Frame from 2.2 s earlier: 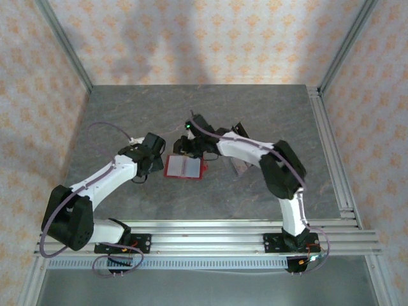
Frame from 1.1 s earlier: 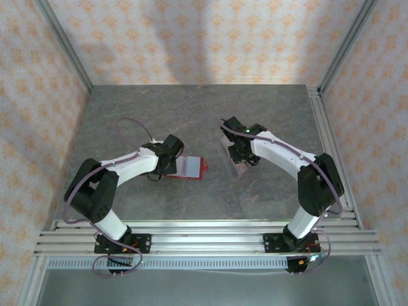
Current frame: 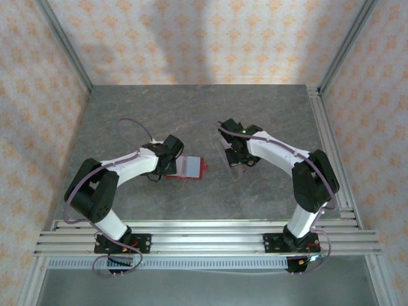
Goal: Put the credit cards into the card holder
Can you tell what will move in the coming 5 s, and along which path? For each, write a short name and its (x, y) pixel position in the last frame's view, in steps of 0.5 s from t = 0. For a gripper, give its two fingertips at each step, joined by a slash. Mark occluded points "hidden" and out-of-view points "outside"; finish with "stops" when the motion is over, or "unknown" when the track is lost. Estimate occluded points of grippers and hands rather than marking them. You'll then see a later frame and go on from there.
pale pink credit card: (237, 164) (236, 163) (232, 148) (222, 152) (210, 157) (204, 159) (199, 163) (193, 166) (190, 168) (189, 169) (193, 168)
robot's left gripper: (147, 169)/(167, 167) (147, 168)/(168, 167) (145, 166)/(166, 165) (146, 169)/(166, 169) (150, 173)/(170, 172) (156, 166)/(177, 166) (154, 169)/(174, 169) stops
robot's right gripper: (239, 161)/(240, 160) (237, 161)/(237, 161) (234, 153)/(234, 153) (223, 152)/(223, 152) (212, 153)/(212, 153) (206, 158)/(206, 158) (200, 162)/(200, 162) (194, 163)/(194, 163) (193, 165)/(193, 165) (194, 166)/(194, 166) (197, 165)/(197, 165)

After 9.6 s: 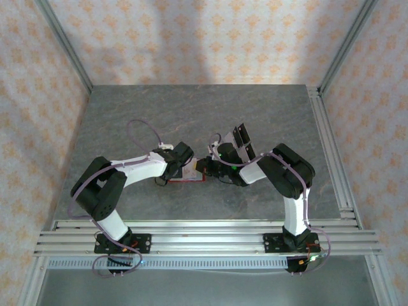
robot's left gripper: (152, 170)/(172, 170) (152, 170)/(173, 170) (152, 170)/(173, 170) (142, 172)/(163, 170) stops

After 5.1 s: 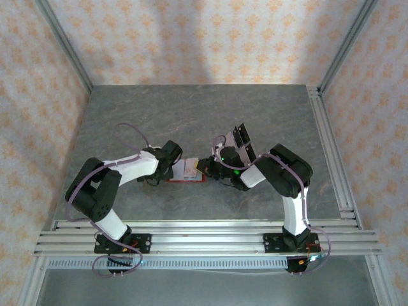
pale pink credit card: (191, 168) (190, 168) (189, 168) (187, 169) (186, 169) (184, 170) (183, 170) (182, 170) (186, 171) (189, 172) (190, 172)
robot's right gripper: (195, 166)/(195, 166) (194, 166)/(194, 166) (194, 167)/(194, 167) (193, 166)/(193, 166) (192, 167)/(192, 167) (191, 169)/(191, 169) (188, 168)/(188, 168) (185, 166)/(187, 168) (186, 166)/(193, 169) (195, 170)/(201, 171) (200, 169)/(200, 169)

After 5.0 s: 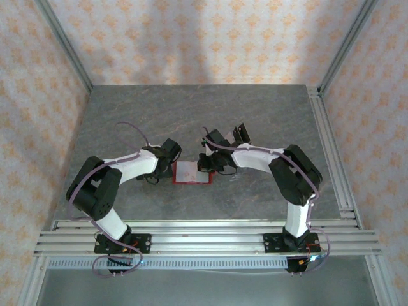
pale pink credit card: (190, 172) (190, 172) (188, 172) (184, 171) (183, 171) (182, 171) (181, 171) (180, 171) (180, 171) (180, 171) (183, 169)
robot's left gripper: (143, 173)/(163, 171) (143, 173)/(164, 172) (144, 173)/(164, 172) (144, 173)/(164, 172) (144, 173)/(164, 172) (144, 173)/(164, 172) (144, 173)/(164, 172) (144, 173)/(164, 172) (150, 167)/(171, 161) (167, 166)/(185, 160) (171, 162)/(189, 156)
robot's right gripper: (200, 169)/(200, 169) (200, 170)/(200, 170) (197, 171)/(197, 171) (191, 169)/(191, 169) (187, 170)/(187, 170) (189, 165)/(189, 165) (190, 168)/(190, 168) (187, 169)/(188, 169) (197, 163)/(204, 163) (206, 172)/(211, 172) (207, 172)/(212, 173)

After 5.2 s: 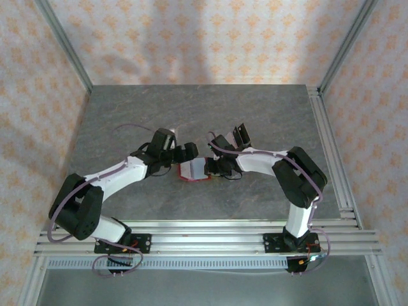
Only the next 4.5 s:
red card holder: (194, 168) (201, 167) stops
robot's left gripper: (178, 157)/(196, 151) (196, 161)/(214, 156) (194, 155)/(213, 149) (171, 149)/(192, 144) (175, 154)/(195, 155) (176, 156)/(196, 158) stops
robot's right gripper: (207, 172)/(212, 172) (219, 165)/(223, 165) (220, 168)/(222, 169) (212, 167)/(213, 167) (209, 170)/(209, 170) (208, 170)/(208, 170) (207, 163)/(212, 164) (210, 159)/(217, 159) stops

